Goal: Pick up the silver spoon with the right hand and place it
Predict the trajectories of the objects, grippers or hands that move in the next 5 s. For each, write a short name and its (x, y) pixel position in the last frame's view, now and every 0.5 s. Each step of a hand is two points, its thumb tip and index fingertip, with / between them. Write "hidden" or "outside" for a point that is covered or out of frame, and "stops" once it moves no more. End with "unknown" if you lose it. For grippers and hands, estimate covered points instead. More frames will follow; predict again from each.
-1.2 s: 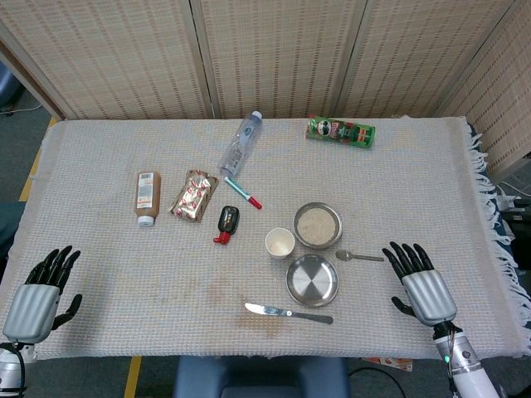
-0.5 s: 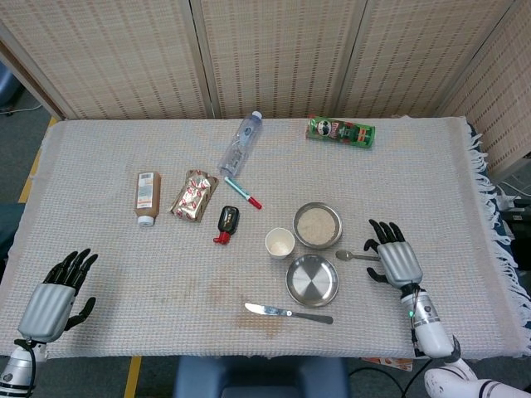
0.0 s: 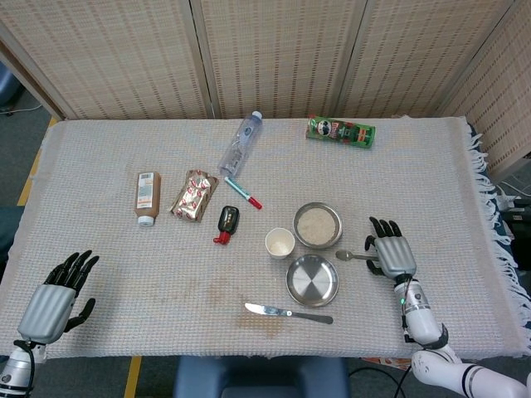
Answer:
silver spoon: (358, 256) (358, 256) (358, 256) (357, 257) (357, 257) (362, 247) (354, 223) (336, 218) (323, 221) (314, 227) (317, 224)
right robot hand: (368, 260)/(366, 250) (366, 260)/(365, 251) (364, 260)/(362, 254) (365, 260)/(363, 254) (364, 260)/(363, 254) (370, 250)/(369, 244) (364, 225)/(362, 218) (343, 219)/(339, 213) (329, 223)/(324, 216) (321, 227)/(316, 221) (326, 224)/(321, 217)

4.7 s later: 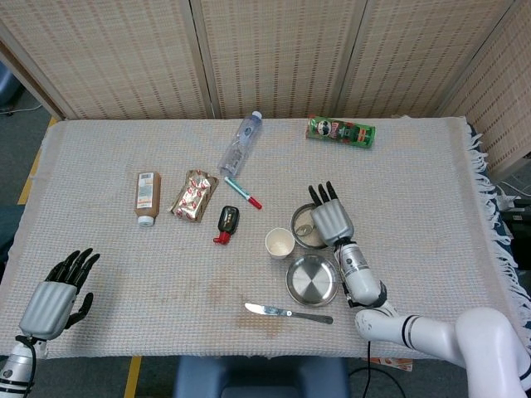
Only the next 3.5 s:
silver spoon: (314, 227) (319, 222) (295, 221) (282, 233) (283, 221) (287, 226) (302, 244) (321, 266)
right robot hand: (322, 227)/(317, 221) (329, 222)/(324, 215) (304, 221)/(299, 214) (290, 224)/(280, 219) (288, 221)/(280, 217) (294, 224)/(287, 221) (310, 242)/(304, 237) (330, 265)/(324, 257)

